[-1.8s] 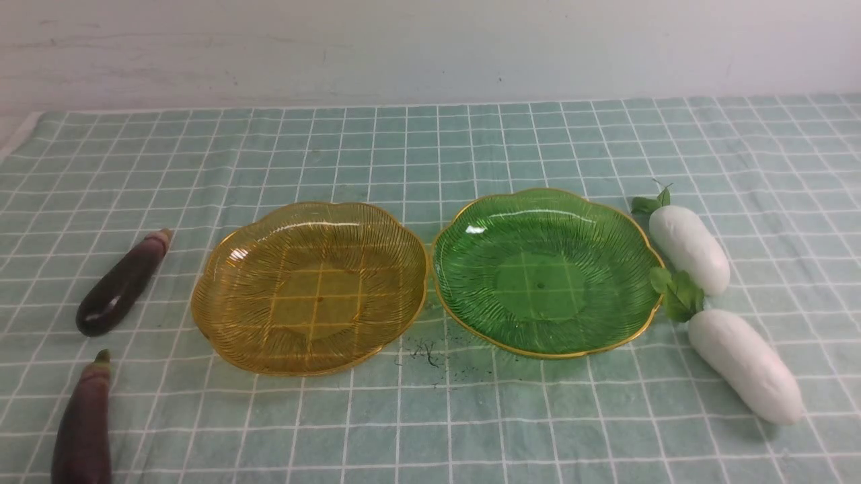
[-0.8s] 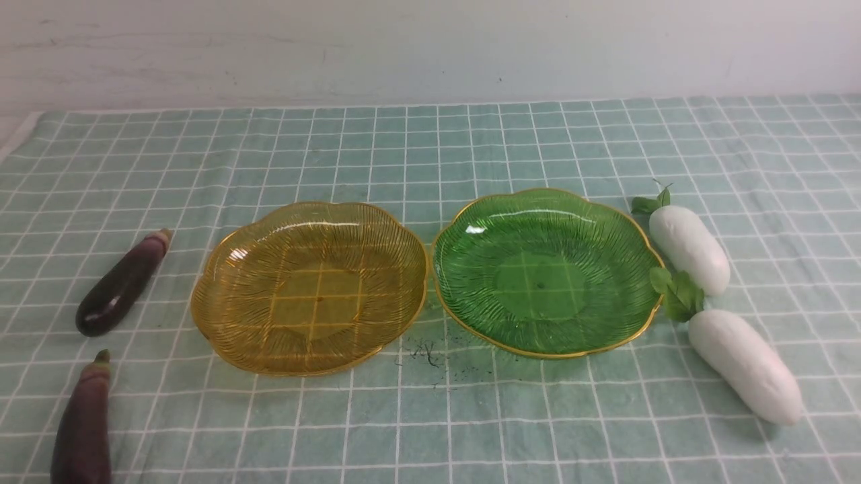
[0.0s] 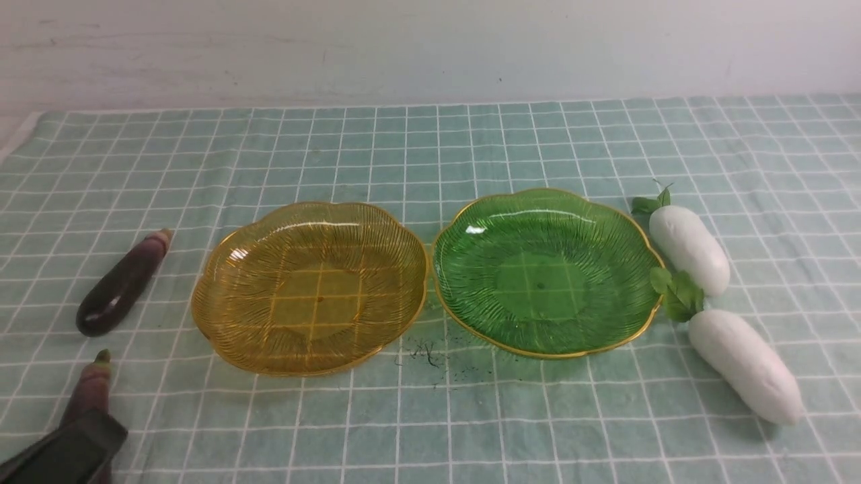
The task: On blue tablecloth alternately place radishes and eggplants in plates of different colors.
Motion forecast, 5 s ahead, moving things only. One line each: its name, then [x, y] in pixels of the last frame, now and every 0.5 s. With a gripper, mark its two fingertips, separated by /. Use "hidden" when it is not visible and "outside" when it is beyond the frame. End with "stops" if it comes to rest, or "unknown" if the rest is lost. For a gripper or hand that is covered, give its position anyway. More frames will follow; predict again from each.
purple eggplant: [85, 428] [85, 428] [85, 428] [84, 429] [81, 431] [110, 402] [186, 337] [255, 318] [313, 302] [324, 298] [331, 296]
robot's left gripper: [108, 428]/[108, 428] [127, 457]/[128, 457] outside/[60, 408] [40, 424]/[109, 412] [56, 430]/[98, 423] [61, 407]/[104, 400] [211, 281]/[244, 274] [310, 264]/[339, 264] [291, 294]/[339, 297] [203, 223]/[220, 227] [94, 262]/[101, 262]

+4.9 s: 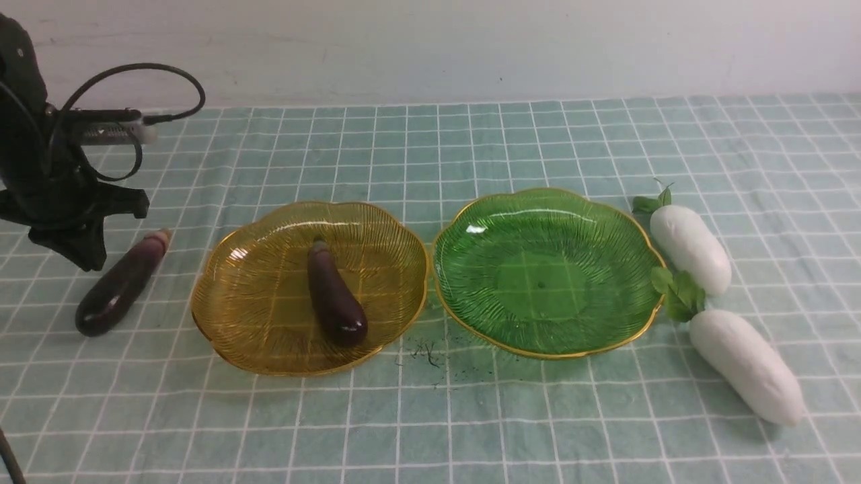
dark purple eggplant: [121, 284] [121, 284] [119, 287] [183, 271] [270, 248] [274, 259] [278, 269] stops
white radish with green leaves: [737, 356] [737, 356] [737, 356] [737, 356] [737, 356] [737, 356] [737, 356] [737, 356] [738, 355] [725, 345] [636, 315]
robot's left gripper: [95, 257]/[97, 257] [88, 254]/[135, 250] [107, 293]/[151, 289] [150, 221]/[181, 214] [271, 261]/[301, 261] [258, 264]/[307, 262] [237, 212]/[250, 213] [247, 221]/[247, 221] [252, 235]/[252, 235] stops
robot's right gripper: outside outside outside outside outside outside [841, 362]/[841, 362] [746, 337]/[782, 334] [723, 374]/[780, 367] [709, 337]/[758, 337] [556, 259]/[597, 263]

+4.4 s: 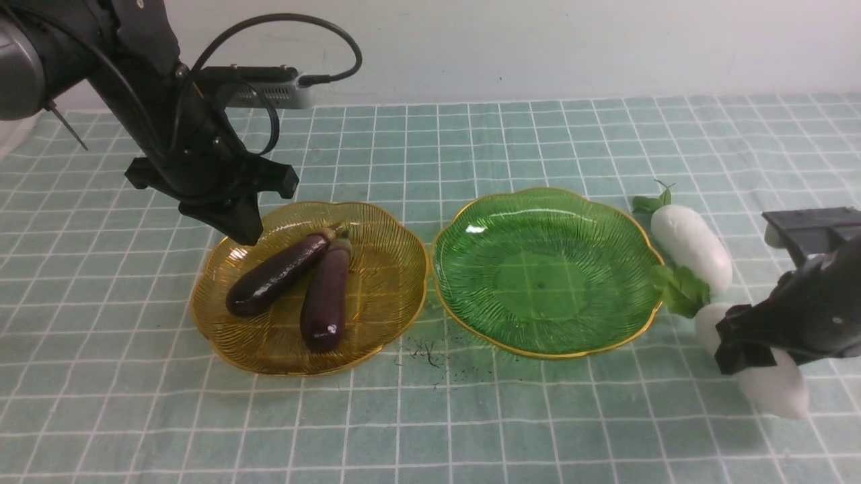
white radish with green leaves: [743, 351] [654, 321] [565, 291] [537, 284] stops
white radish with green leaves: [687, 245] [687, 245] [687, 245] [687, 245] [687, 245] [689, 244] [694, 240] [703, 237] [685, 241] [634, 252] [604, 263]
robot's right gripper: [724, 362]/[774, 357] [574, 245]/[615, 251] [541, 273]/[588, 276] [556, 235]/[611, 217] [654, 239]/[714, 219] [701, 252]/[761, 247] [692, 241]/[750, 236] [687, 256]/[743, 247] [728, 238]/[777, 226] [645, 264]/[692, 256] [589, 286]/[634, 271]

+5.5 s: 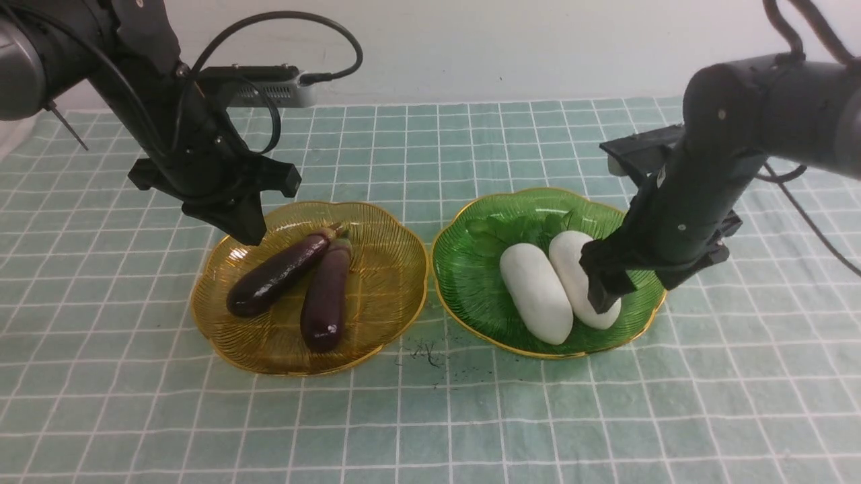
robot's left gripper: [256, 237]/[256, 237] [256, 237]/[256, 237] [256, 237]/[256, 237] [257, 237]/[257, 237] [257, 237]/[257, 237] [257, 237]/[257, 237] [269, 236]/[269, 236] [238, 132]/[238, 132] [5, 80]/[5, 80] [28, 389]/[28, 389] [70, 402]/[70, 402]
robot's right gripper: [600, 303]/[659, 282] [651, 222]/[663, 218] outside outside outside outside outside outside stops

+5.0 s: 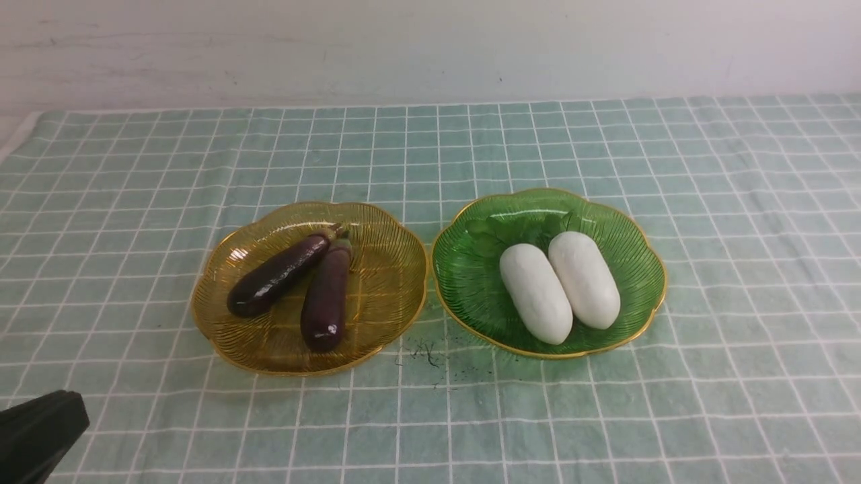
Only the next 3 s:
robot's left gripper: [73, 406]/[73, 406] [65, 405]/[65, 405] [64, 477]/[64, 477] outside outside stops

